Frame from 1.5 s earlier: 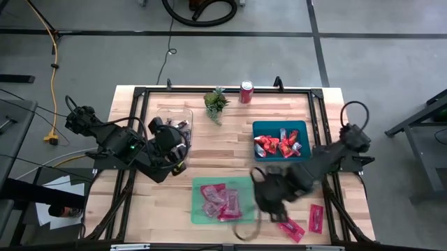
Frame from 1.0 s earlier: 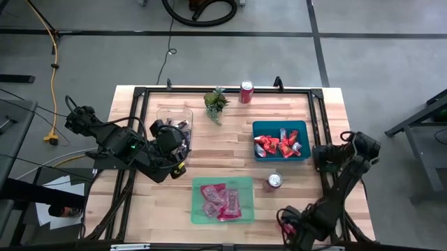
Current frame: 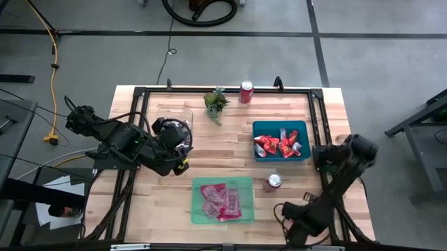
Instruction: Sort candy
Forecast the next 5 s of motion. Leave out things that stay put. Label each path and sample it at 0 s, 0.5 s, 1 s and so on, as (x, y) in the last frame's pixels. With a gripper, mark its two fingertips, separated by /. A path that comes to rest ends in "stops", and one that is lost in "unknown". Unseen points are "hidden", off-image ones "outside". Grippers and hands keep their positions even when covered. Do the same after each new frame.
robot's left gripper: (187, 136)/(193, 146) (187, 139)/(192, 149) (185, 144)/(191, 155) (189, 142)/(195, 152) (189, 142)/(195, 152) (189, 141)/(195, 151) (189, 136)/(196, 146) (190, 132)/(197, 142) (176, 125)/(184, 134) (186, 133)/(194, 141) (215, 142)/(217, 148)
robot's right gripper: (301, 220)/(302, 219) (288, 165)/(288, 164) (232, 191)/(232, 191) (222, 209)/(222, 208) (220, 214)/(221, 204) (216, 205)/(216, 194) (224, 196)/(224, 185) (234, 183)/(233, 171) (254, 175)/(256, 164) (272, 164)/(276, 155) (281, 183)/(284, 175)

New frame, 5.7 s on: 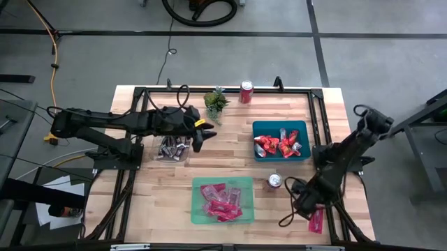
pink candy packet: (316, 218) (316, 221) (317, 222) (318, 223) (294, 211) (265, 196) (243, 192) (236, 192) stops
robot's left gripper: (214, 127)/(216, 133) (214, 126)/(217, 131) (213, 125)/(216, 130) (213, 124)/(216, 131) (200, 118)/(202, 125) (192, 114)/(193, 121) (195, 117)/(197, 123) (195, 123)/(197, 130) (187, 127)/(187, 132) (177, 132)/(177, 132) (176, 131)/(176, 131)
robot's right gripper: (308, 208)/(313, 199) (314, 211)/(320, 203) (315, 219)/(320, 211) (317, 222)/(324, 215) (311, 213)/(312, 213) (275, 172)/(275, 172) (235, 194)/(235, 194) (238, 193)/(238, 187) (255, 160)/(255, 151) (283, 139)/(284, 139) (275, 147)/(275, 147)

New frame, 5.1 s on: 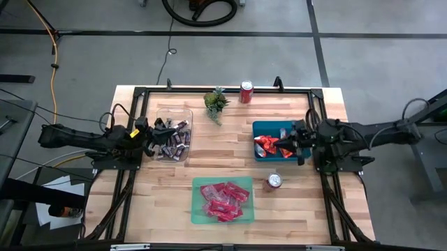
robot's right gripper: (273, 145)/(273, 145) (281, 145)/(281, 145) (281, 150)/(281, 150) stops

